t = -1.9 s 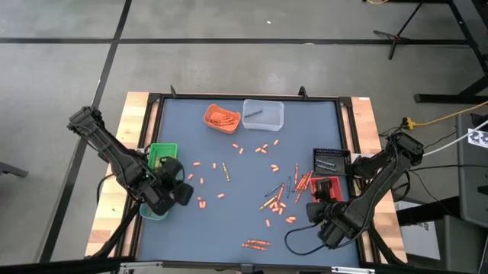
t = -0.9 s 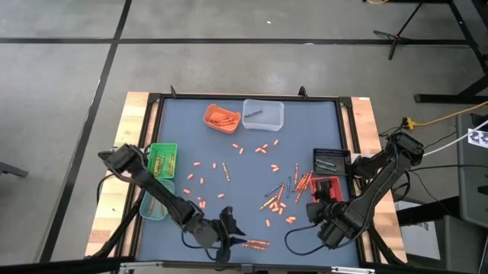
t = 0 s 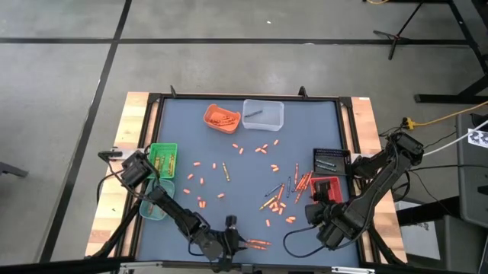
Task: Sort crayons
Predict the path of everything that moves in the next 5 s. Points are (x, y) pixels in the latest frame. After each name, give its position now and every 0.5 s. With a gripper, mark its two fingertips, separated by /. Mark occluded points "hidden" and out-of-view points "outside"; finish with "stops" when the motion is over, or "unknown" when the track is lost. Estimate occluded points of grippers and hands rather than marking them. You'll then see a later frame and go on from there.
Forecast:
orange crayon: (258, 242) (258, 242) (258, 242) (258, 240) (259, 233) (259, 222) (259, 211) stops
orange crayon: (254, 247) (254, 247) (254, 247) (255, 244) (250, 235) (236, 219) (222, 203) hidden hidden hidden hidden
robot's left gripper: (248, 244)/(247, 249) (245, 243)/(244, 248) (246, 242)/(245, 247) (247, 241)/(247, 243) (252, 231)/(252, 232) (253, 221)/(253, 222) (223, 205)/(223, 206) (168, 196)/(168, 196) (151, 198)/(153, 199) (162, 190)/(166, 193) (178, 188)/(182, 191)
robot's right gripper: (311, 205)/(310, 197) (311, 205)/(310, 197) (311, 205)/(310, 197) (311, 205)/(310, 197) (311, 205)/(310, 197) (307, 206)/(306, 198) (301, 206)/(299, 199) (301, 206)/(299, 199) (300, 208)/(298, 200) (294, 207)/(291, 200) (288, 202)/(282, 196)

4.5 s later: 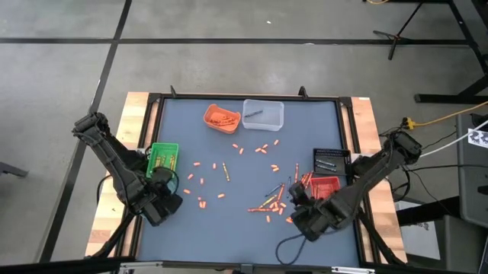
orange crayon: (281, 192) (281, 192) (281, 192) (281, 192) (280, 192) (280, 192) hidden hidden hidden hidden (223, 120)
robot's left gripper: (162, 190)/(166, 193) (178, 188)/(182, 191) (184, 181)/(188, 184) (185, 180)/(189, 183) (186, 179)/(190, 181) (187, 177)/(191, 180) (200, 166)/(204, 170) (206, 161)/(209, 165) stops
robot's right gripper: (294, 207)/(291, 200) (288, 202)/(282, 196) (283, 197)/(279, 191) (285, 197)/(280, 191) (284, 196)/(280, 190) (282, 193)/(281, 192) (279, 192)/(279, 191) (255, 175)/(254, 174) (235, 123)/(235, 122) (221, 108)/(221, 107) (219, 111)/(221, 105)

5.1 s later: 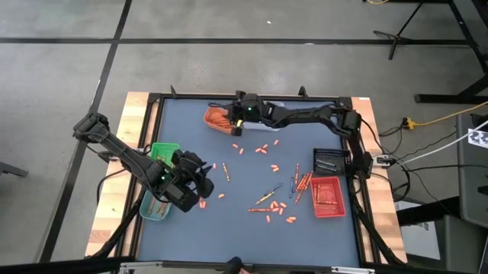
yellow crayon: (265, 198) (265, 198) (265, 198) (265, 198) (265, 199) (265, 199) (266, 201) (262, 197) (255, 190) hidden hidden
robot's left gripper: (208, 163)/(212, 167) (233, 181)/(236, 184) (263, 193)/(265, 197) (262, 199)/(264, 203) (261, 202)/(262, 206) (259, 201)/(260, 205) (260, 203)/(260, 204) (258, 202)/(258, 202) (248, 193)/(248, 193) (199, 169)/(199, 169) (168, 167)/(168, 167)
robot's right gripper: (222, 114)/(223, 107) (250, 117)/(249, 110) (284, 123)/(284, 115) (303, 136)/(301, 129) (305, 148)/(305, 142) (300, 161)/(299, 155) (295, 159)/(294, 154) (294, 162)/(292, 156) (292, 174)/(290, 168) (290, 180)/(288, 173) (286, 185)/(283, 179)

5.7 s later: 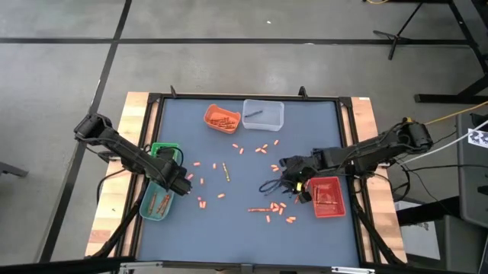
robot's left gripper: (158, 165)/(161, 166) (163, 168)/(166, 169) (163, 168)/(167, 169) (164, 169)/(167, 170) (176, 168)/(180, 169) (186, 169)/(190, 170) (208, 163)/(211, 165) (238, 172)/(240, 175) (253, 194)/(254, 198) (261, 210)/(261, 214) (257, 209)/(257, 213)
robot's right gripper: (282, 193)/(279, 187) (280, 189)/(278, 183) (277, 191)/(274, 186) (276, 189)/(275, 188) (270, 185)/(270, 184) (257, 146)/(257, 145) (266, 120)/(266, 118) (268, 114)/(269, 113) stops

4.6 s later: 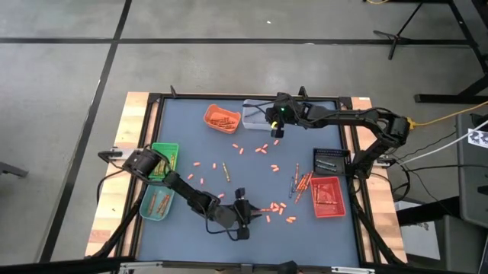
robot's left gripper: (262, 211)/(262, 215) (256, 208)/(256, 212) (255, 210)/(255, 210) (246, 211)/(246, 211) (203, 205)/(203, 206) (156, 208)/(156, 209) (150, 203)/(150, 203) (150, 203)/(151, 203) (148, 202)/(153, 204) (164, 192)/(168, 194) (164, 192)/(169, 194)
robot's right gripper: (268, 117)/(269, 110) (268, 118)/(269, 111) (266, 119)/(268, 113) (267, 120)/(268, 114) (270, 123)/(271, 117) (269, 125)/(270, 119) (264, 135)/(264, 130) (251, 152)/(251, 146) (240, 160)/(241, 154) (233, 164)/(235, 159) (224, 173)/(226, 168)

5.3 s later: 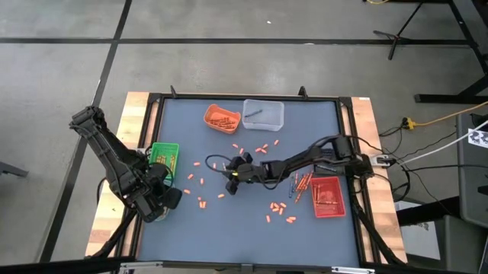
yellow crayon: (226, 172) (226, 172) (226, 173) (226, 173) (226, 173) (226, 172) (225, 170) (224, 171) (222, 176) (222, 183) (222, 189)
robot's left gripper: (165, 192)/(169, 194) (166, 192)/(170, 193) (174, 187)/(178, 189) (174, 187)/(178, 189) (174, 187)/(178, 189) (175, 188)/(178, 190) (176, 190)/(180, 192) (186, 196)/(190, 199) (210, 197)/(212, 201) (217, 191)/(219, 195) (217, 196)/(219, 201)
robot's right gripper: (223, 173)/(226, 168) (228, 174)/(231, 169) (230, 174)/(230, 174) (227, 178)/(227, 178) (226, 179)/(228, 176) (226, 174)/(228, 169) (226, 172)/(229, 168) (228, 172)/(228, 172) (227, 181)/(227, 180) (225, 193)/(225, 192) (223, 199)/(223, 198)

